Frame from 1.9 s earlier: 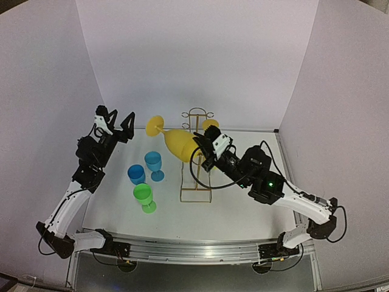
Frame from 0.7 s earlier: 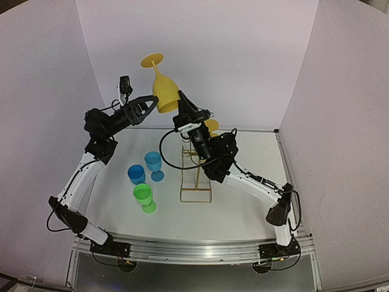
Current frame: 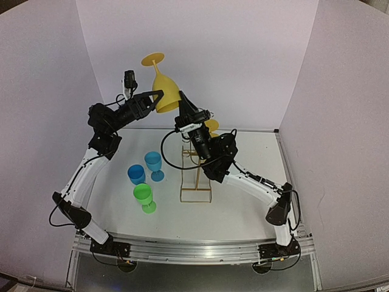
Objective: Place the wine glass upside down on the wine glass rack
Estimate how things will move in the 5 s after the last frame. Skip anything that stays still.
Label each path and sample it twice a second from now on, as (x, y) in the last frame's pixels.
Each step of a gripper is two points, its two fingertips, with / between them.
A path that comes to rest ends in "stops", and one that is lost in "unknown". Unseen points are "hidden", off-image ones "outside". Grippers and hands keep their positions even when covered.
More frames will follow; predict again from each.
yellow wine glass: (163, 86) (165, 86) (165, 87) (164, 91) (163, 99) (163, 111) (165, 117) (168, 121) (172, 122) (173, 121) (175, 123)
left gripper: (163, 92)/(157, 92) (164, 91)/(158, 92) (165, 94)/(158, 93) (165, 100)/(156, 95) (165, 110)/(156, 99) (166, 127)/(158, 109) (167, 135)/(160, 114) (169, 139)/(163, 117) (172, 140)/(166, 118) (173, 139)/(167, 119) (174, 142)/(169, 116)
right gripper: (178, 96)/(181, 91) (178, 101)/(182, 91) (168, 108)/(181, 94) (166, 116)/(185, 97) (174, 126)/(195, 102) (188, 131)/(203, 109) (183, 138)/(191, 119) (178, 142)/(182, 122) (171, 146)/(178, 123) (170, 145)/(177, 125) (173, 144)/(180, 127)

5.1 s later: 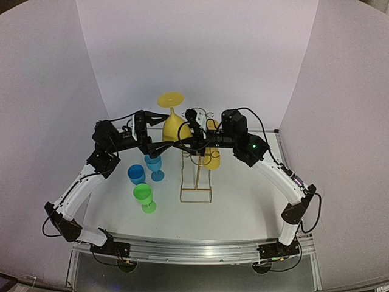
yellow wine glass: (175, 123) (217, 116) (236, 135) (229, 152) (227, 156) (224, 158) (222, 160) (220, 161) stops
left gripper: (174, 142)/(170, 116) (171, 146)/(164, 121) (172, 153)/(163, 130) (172, 155)/(163, 134) (175, 156)/(165, 135) stops
right gripper: (173, 144)/(180, 127) (211, 137)/(220, 122) (231, 154)/(240, 141) (227, 169)/(235, 157) (224, 172)/(232, 160) (222, 175)/(230, 163) (219, 177)/(228, 164) (218, 179)/(226, 166) (216, 180)/(225, 168) stops

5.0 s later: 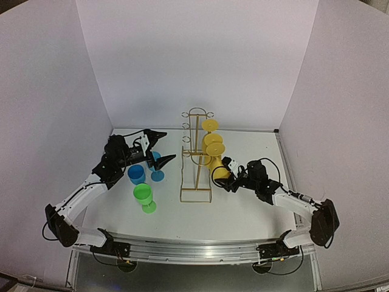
green wine glass: (145, 198) (145, 198) (145, 198) (145, 198) (145, 198) (145, 198) (144, 199) (140, 189) (132, 150) (137, 141) (139, 140)
left gripper: (176, 155)/(167, 133) (176, 155)/(167, 133) (172, 155)/(162, 136) (157, 167)/(148, 153) (144, 184)/(140, 171) (145, 191)/(141, 181) (145, 191)/(142, 187) (129, 190)/(127, 186) (120, 155)/(118, 156) (127, 150)/(125, 150) (131, 150)/(129, 150)
right gripper: (215, 180)/(223, 166) (213, 181)/(223, 165) (216, 179)/(228, 162) (224, 175)/(239, 161) (228, 174)/(243, 162) (228, 174)/(244, 162) (229, 172)/(245, 162) (236, 156)/(252, 153) (211, 143)/(225, 141) (157, 142)/(173, 139) (134, 141)/(151, 136)

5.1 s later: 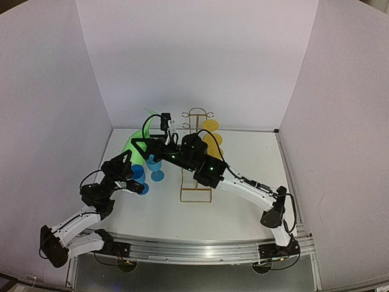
green wine glass: (139, 140) (139, 139) (148, 144) (157, 142) (155, 148) (149, 154) (148, 151) (147, 150) (149, 144) (153, 138) (169, 133)
left gripper: (131, 150)/(129, 150) (132, 149)/(129, 149) (128, 155)/(134, 165) (123, 154)/(137, 177) (130, 150)/(142, 178) (143, 151)/(153, 179) (143, 152)/(154, 176) (142, 152)/(153, 176) (143, 146)/(155, 167) (146, 140)/(160, 157) (161, 134)/(173, 149)
right gripper: (131, 140)/(149, 136) (132, 137)/(148, 135) (138, 144)/(152, 138) (147, 148)/(160, 136) (146, 159)/(156, 141) (141, 167)/(151, 146) (141, 166)/(149, 145) (140, 165)/(148, 144) (154, 158)/(169, 138) (178, 147)/(197, 132) (246, 120)/(256, 132)

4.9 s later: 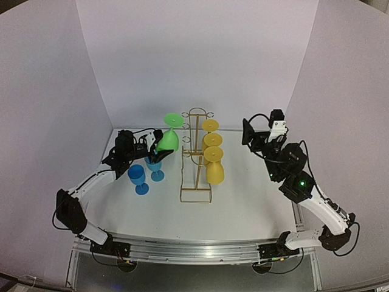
green wine glass: (170, 134) (167, 125) (174, 126) (179, 127) (180, 129) (181, 130) (182, 135) (184, 136) (185, 139) stops
left gripper: (162, 136)/(174, 150) (161, 128)/(172, 140) (168, 128)/(178, 140) (172, 130)/(182, 143) (173, 131)/(183, 144) (174, 132)/(183, 145) (176, 135)/(185, 149) (177, 135)/(185, 152) (176, 139)/(184, 158) (168, 139)/(173, 158) (150, 138)/(156, 150)
right gripper: (244, 119)/(255, 132) (254, 130)/(260, 132) (252, 138)/(258, 140) (254, 139)/(260, 141) stops

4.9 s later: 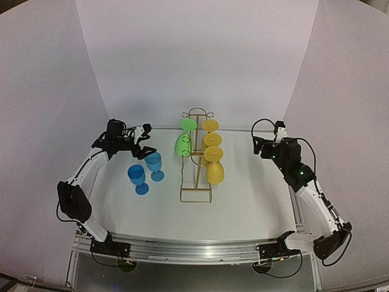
light blue wine glass: (154, 165) (155, 165) (151, 154) (143, 135) (148, 129) (162, 130) (162, 133) (161, 134) (167, 135) (178, 133) (174, 141)
left gripper: (150, 136)/(157, 150) (152, 149)/(154, 150) (149, 148)/(149, 143) (142, 135)/(140, 130) (145, 135)/(143, 131) (155, 142)/(152, 141) (153, 147)/(150, 147) (152, 149)/(150, 148) (153, 153)/(155, 158) (141, 144)/(155, 164) (154, 151)/(159, 181)
right gripper: (253, 137)/(262, 142) (253, 139)/(262, 143) (254, 138)/(263, 142) (255, 136)/(265, 140) (226, 135)/(239, 136) (178, 134)/(194, 131) (148, 141)/(169, 134) (145, 142)/(163, 135) (152, 142)/(169, 134) (163, 145)/(178, 133) (160, 161)/(175, 138)

